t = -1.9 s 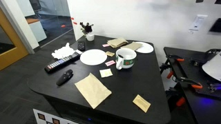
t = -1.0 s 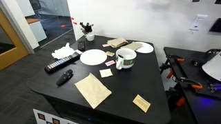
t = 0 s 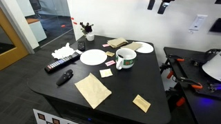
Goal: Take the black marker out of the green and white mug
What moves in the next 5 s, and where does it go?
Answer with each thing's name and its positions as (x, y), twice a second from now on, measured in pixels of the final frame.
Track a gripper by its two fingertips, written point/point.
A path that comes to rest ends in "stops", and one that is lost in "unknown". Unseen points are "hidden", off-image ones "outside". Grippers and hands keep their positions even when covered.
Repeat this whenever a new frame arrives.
gripper: (149, 10)/(159, 14) (135, 20)/(148, 26) (133, 25)/(146, 31) (132, 27)/(145, 33) (127, 32)/(141, 38) (125, 39)/(138, 45) (126, 45)/(134, 49) (124, 47)/(131, 51) (121, 50)/(129, 53) (120, 54)/(128, 57) (120, 57)/(127, 60)

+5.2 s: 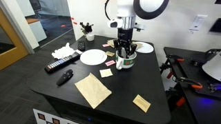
black marker: (124, 59) (124, 59) (124, 57) (126, 50) (131, 43) (137, 46) (143, 52) (148, 59) (140, 68) (131, 78) (127, 84)
gripper: (120, 57)/(127, 60) (122, 58)/(124, 59) (122, 58)/(124, 58) (123, 50)/(125, 51) (129, 41)/(131, 42) (137, 40)/(140, 42) (147, 49)/(150, 50) (146, 59)/(149, 60) (135, 70)/(138, 72) (130, 77)/(132, 79) (126, 80)/(131, 83)

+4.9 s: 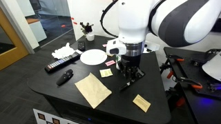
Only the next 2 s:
gripper: (127, 80)/(131, 83) (122, 74)/(133, 83) (121, 64)/(137, 75) (127, 48)/(145, 60) (131, 32)/(149, 44)

